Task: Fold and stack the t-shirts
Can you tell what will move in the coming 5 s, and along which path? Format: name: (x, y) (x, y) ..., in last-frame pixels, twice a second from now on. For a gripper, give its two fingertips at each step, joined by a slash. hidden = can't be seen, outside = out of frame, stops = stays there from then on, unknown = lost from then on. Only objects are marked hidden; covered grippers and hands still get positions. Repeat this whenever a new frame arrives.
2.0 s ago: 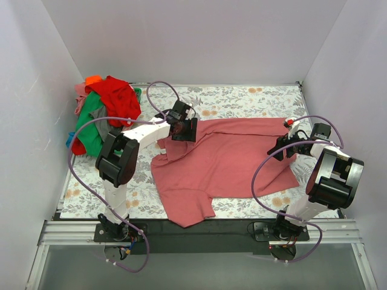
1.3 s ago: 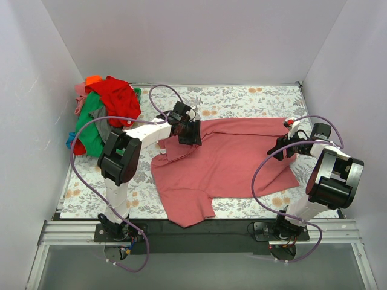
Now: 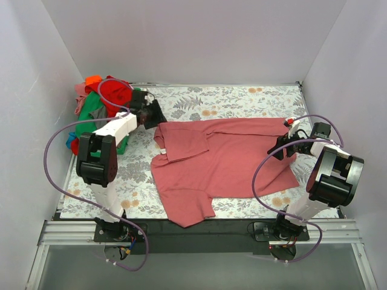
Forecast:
salmon pink t-shirt: (220, 163) (220, 163) (220, 163) (218, 161) (215, 158) (215, 155) (219, 148) (221, 144) stops
robot's left gripper: (159, 125)/(168, 121) (160, 127)/(165, 124) (160, 124)/(162, 123) (159, 116)/(160, 116) (158, 112)/(159, 111) (158, 111)/(160, 111) (158, 106)/(160, 105) (160, 104)/(166, 100) (150, 87)/(162, 82) (148, 114)/(163, 111) (171, 211)/(186, 207)
robot's right gripper: (268, 152)/(276, 145) (268, 151)/(276, 144) (268, 151)/(276, 144) (275, 136)/(281, 133) (278, 117)/(286, 117) (280, 122)/(281, 122) (282, 110)/(282, 110) (281, 100)/(287, 99) (270, 115)/(283, 113) (263, 139)/(272, 126) (263, 166)/(272, 153)

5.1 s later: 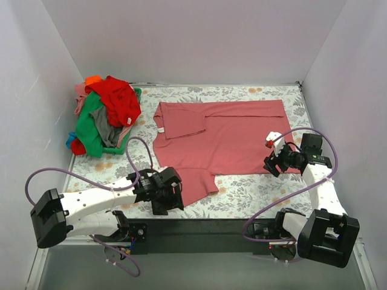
robot's left gripper: (167, 213)/(183, 208) (171, 207)/(183, 203) (177, 205)/(183, 203) (181, 200)/(183, 199) (185, 189)/(187, 188) (189, 182)/(190, 182) (188, 179)/(189, 179) (187, 178)/(188, 178) (185, 179)/(186, 178) (184, 175)/(186, 175) (184, 167)/(185, 167)
robot's right gripper: (263, 167)/(272, 154) (264, 167)/(273, 155) (265, 167)/(274, 155) (268, 169)/(278, 157) (294, 164)/(304, 162) (297, 164)/(306, 165) (296, 165)/(304, 164) (295, 166)/(297, 166) (291, 168)/(291, 168) (288, 162)/(288, 162) (290, 158)/(290, 158)

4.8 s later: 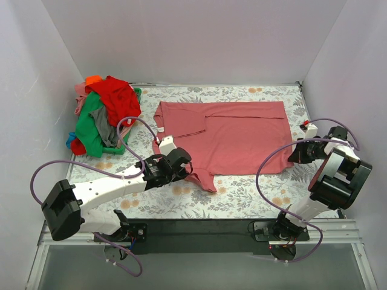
salmon pink t-shirt: (223, 140) (223, 139) (223, 138) (223, 131) (223, 129) (222, 127) (222, 126) (222, 125) stops
robot's left gripper: (184, 171)/(185, 170) (183, 160)/(184, 160) (177, 153)/(178, 152) (173, 132)/(174, 131) (170, 122)/(171, 121) (170, 113)/(171, 112) (169, 108)/(170, 107) (168, 109)/(169, 108) (167, 106)/(168, 106) (168, 107)/(169, 106) (169, 101)/(170, 101)
robot's right gripper: (289, 159)/(289, 159) (291, 159)/(291, 159) (292, 157)/(292, 157) (293, 143)/(293, 143) (291, 134)/(291, 134) (289, 127)/(289, 127) (288, 121)/(288, 121) stops

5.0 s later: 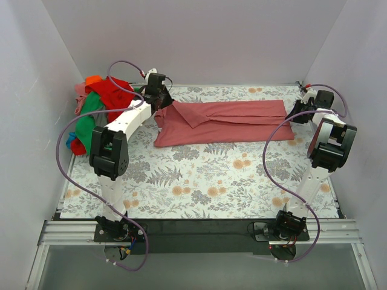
robot's left gripper: (169, 101)/(170, 101) (169, 104)/(171, 103) (164, 102)/(174, 97) (159, 109)/(170, 104) (146, 132)/(162, 129) (137, 142)/(155, 138) (132, 140)/(150, 136) stops
robot's right gripper: (287, 119)/(287, 119) (287, 119)/(287, 119) (284, 116)/(289, 117) (275, 120)/(281, 119) (249, 128)/(254, 123) (227, 129)/(230, 121) (204, 123)/(206, 115) (193, 126)/(194, 118) (192, 131)/(194, 124) (194, 125)/(194, 124) (199, 111)/(199, 111)

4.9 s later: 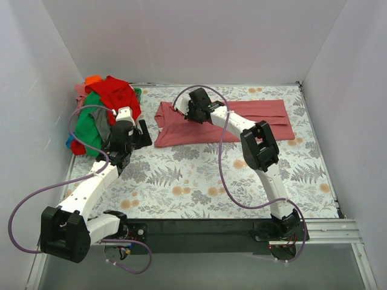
robot's left gripper: (130, 139)/(148, 135) (130, 139)/(148, 135) (130, 139)/(148, 135) (132, 137)/(150, 133) (133, 137)/(151, 133) (133, 137)/(151, 133) (133, 137)/(151, 134) (134, 138)/(152, 135) (134, 140)/(152, 137) (135, 143)/(153, 139) (144, 148)/(160, 143)
robot's right gripper: (196, 117)/(196, 117) (207, 101)/(209, 98) (218, 105)/(222, 99) (277, 116)/(282, 114) (282, 123)/(288, 121) (286, 124)/(292, 122) (285, 121)/(291, 119) (281, 111)/(286, 109) (271, 104)/(278, 102) (241, 118)/(247, 113) (254, 132)/(261, 126)

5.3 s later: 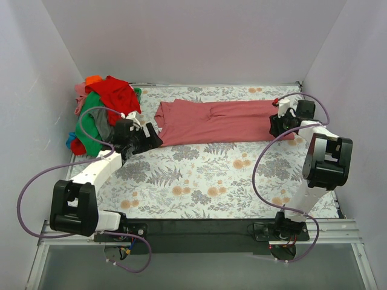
robot's left gripper: (147, 147)/(162, 142) (148, 147)/(163, 143) (149, 148)/(164, 143) (149, 148)/(164, 144) (152, 148)/(165, 144) (155, 139)/(167, 136) stops
robot's right gripper: (269, 132)/(277, 128) (282, 134)/(290, 131) (283, 134)/(292, 132) (283, 135)/(292, 133) (283, 135)/(291, 133) (282, 138)/(290, 136) (282, 138)/(289, 136) (283, 133)/(291, 132) (287, 130)/(295, 130) (290, 132)/(290, 132) (295, 135)/(295, 135)

